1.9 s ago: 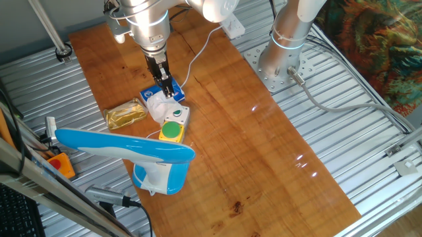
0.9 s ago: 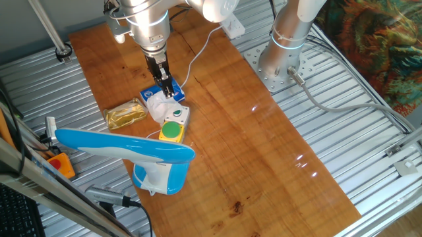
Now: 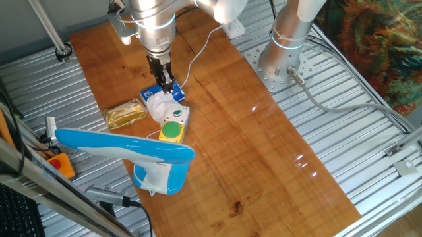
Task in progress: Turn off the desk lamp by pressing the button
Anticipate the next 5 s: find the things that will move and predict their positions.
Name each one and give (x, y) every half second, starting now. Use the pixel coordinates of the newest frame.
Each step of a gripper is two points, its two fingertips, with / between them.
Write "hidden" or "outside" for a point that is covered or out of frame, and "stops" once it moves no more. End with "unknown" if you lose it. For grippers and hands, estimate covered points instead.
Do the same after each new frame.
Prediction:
gripper: (167, 94)/(158, 79) (163, 89)/(162, 87) (162, 88)/(162, 88) (163, 88)/(163, 88) (165, 96)/(165, 96) (161, 110)/(161, 110) (154, 127)/(154, 127) (156, 130)/(156, 130) (157, 138)/(157, 138) stops

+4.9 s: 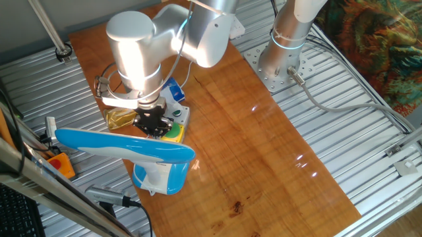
gripper: (157, 140)/(157, 140) (158, 139)/(158, 139) (157, 139)/(157, 139) (158, 140)/(158, 140) (160, 144)/(160, 144) (162, 149)/(162, 149) stops

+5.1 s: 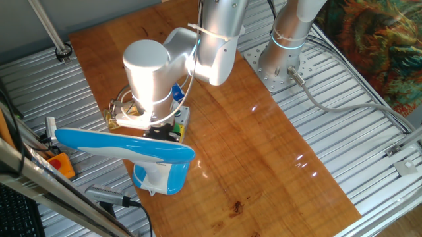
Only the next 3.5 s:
gripper: (164, 151)/(164, 151) (165, 152)/(165, 152) (163, 151)/(163, 151) (161, 144)/(161, 144) (158, 125)/(158, 125) (158, 110)/(158, 110) (157, 105)/(157, 105) (156, 102)/(156, 102)

